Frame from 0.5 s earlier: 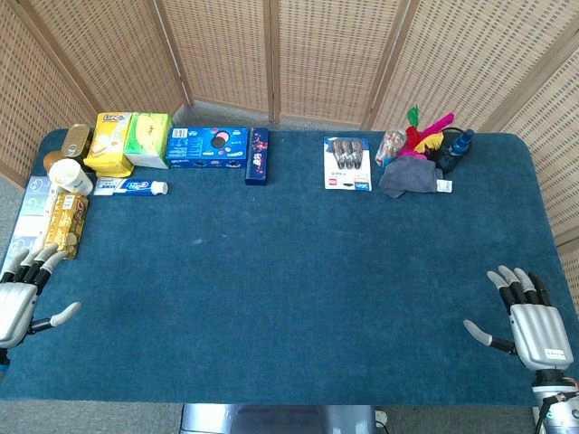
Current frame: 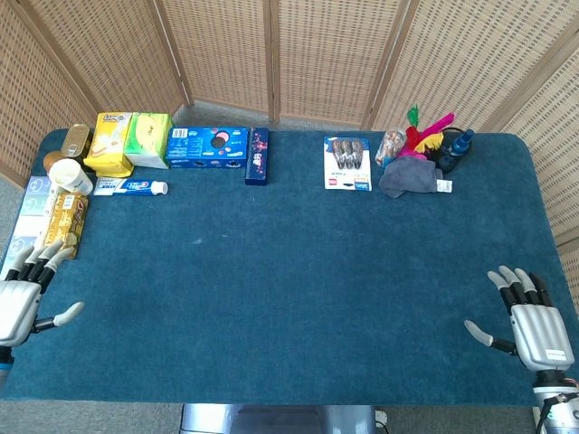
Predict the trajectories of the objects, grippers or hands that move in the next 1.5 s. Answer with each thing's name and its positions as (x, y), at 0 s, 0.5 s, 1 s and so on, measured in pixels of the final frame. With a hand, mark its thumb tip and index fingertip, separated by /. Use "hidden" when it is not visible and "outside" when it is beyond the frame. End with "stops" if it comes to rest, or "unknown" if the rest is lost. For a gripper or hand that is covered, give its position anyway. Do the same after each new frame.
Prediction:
left hand: (83, 304)/(72, 250) (88, 289)/(71, 261) (138, 263)/(132, 245) (177, 250)/(174, 239)

